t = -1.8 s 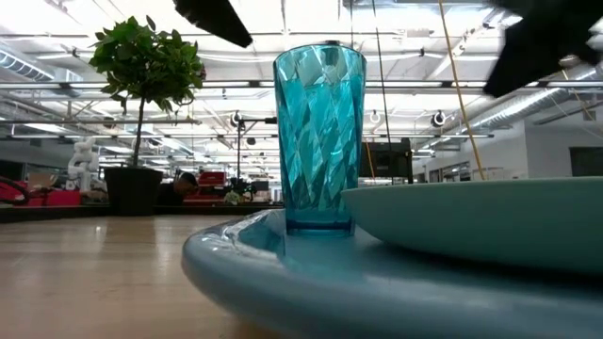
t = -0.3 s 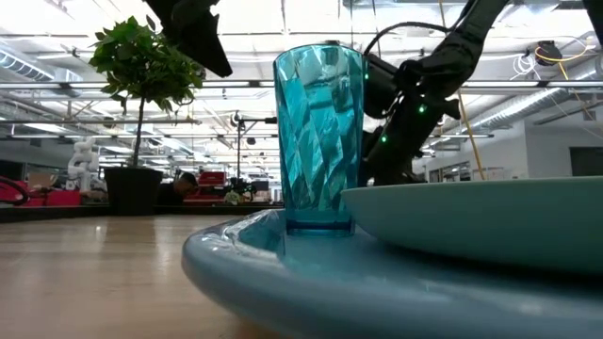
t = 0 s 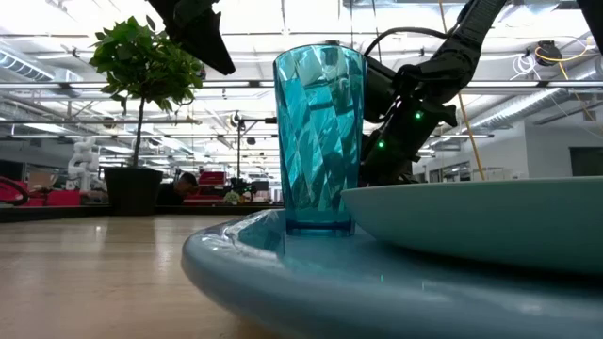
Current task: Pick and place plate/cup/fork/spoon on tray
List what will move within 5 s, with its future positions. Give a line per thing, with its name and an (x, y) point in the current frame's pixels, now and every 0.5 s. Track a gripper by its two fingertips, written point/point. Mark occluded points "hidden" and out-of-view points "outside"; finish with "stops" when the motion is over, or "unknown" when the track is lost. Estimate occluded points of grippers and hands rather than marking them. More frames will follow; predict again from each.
robot's left gripper: (230, 74)/(234, 73) (231, 74)/(235, 73) (230, 74)/(234, 73) (230, 70)/(233, 67) (230, 66)/(233, 63) (230, 63)/(232, 59) (228, 59)/(230, 54) (231, 56)/(233, 51) (234, 53)/(237, 47) stops
robot's right gripper: (334, 220)/(349, 223) (350, 227)/(352, 227) (359, 225)/(360, 225) (377, 187)/(377, 187) (456, 153)/(457, 153) (575, 148)/(575, 149) outside outside outside outside outside

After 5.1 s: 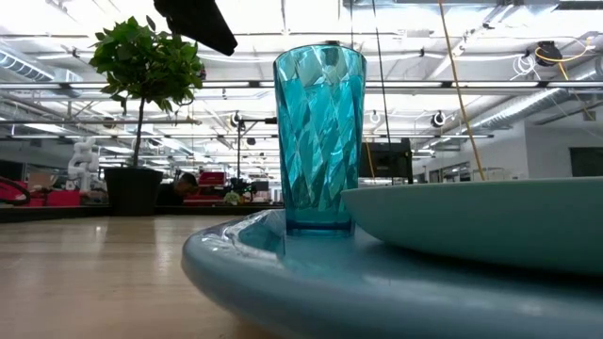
robot's left gripper: (234, 53)/(237, 47) (233, 39)/(234, 33) (226, 43)/(227, 39) (215, 68)/(213, 62) (212, 97)/(209, 92) (206, 105)/(204, 102) (205, 105)/(205, 105) (204, 109)/(204, 109) (197, 127)/(197, 127) (187, 132)/(186, 132) (186, 118)/(186, 118)
robot's right gripper: outside outside (474, 59)/(474, 60) (413, 39)/(413, 39) (414, 77)/(414, 77) (419, 107)/(419, 107) (428, 118)/(428, 118) (438, 118)/(438, 118) (453, 113)/(453, 113) (460, 114)/(460, 114) (469, 108)/(469, 108)

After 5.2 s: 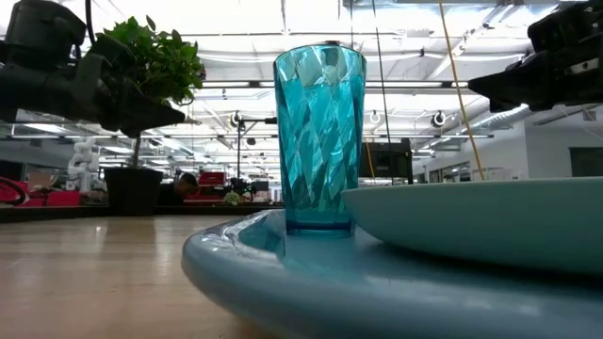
robot's left gripper: (186, 117)/(185, 116) (183, 114)/(182, 114) (181, 106)/(180, 106) (169, 101)/(169, 101) (164, 106)/(163, 106) (154, 95)/(154, 95) (141, 68)/(141, 68) (140, 77)/(140, 76) (142, 74)/(140, 73) stops

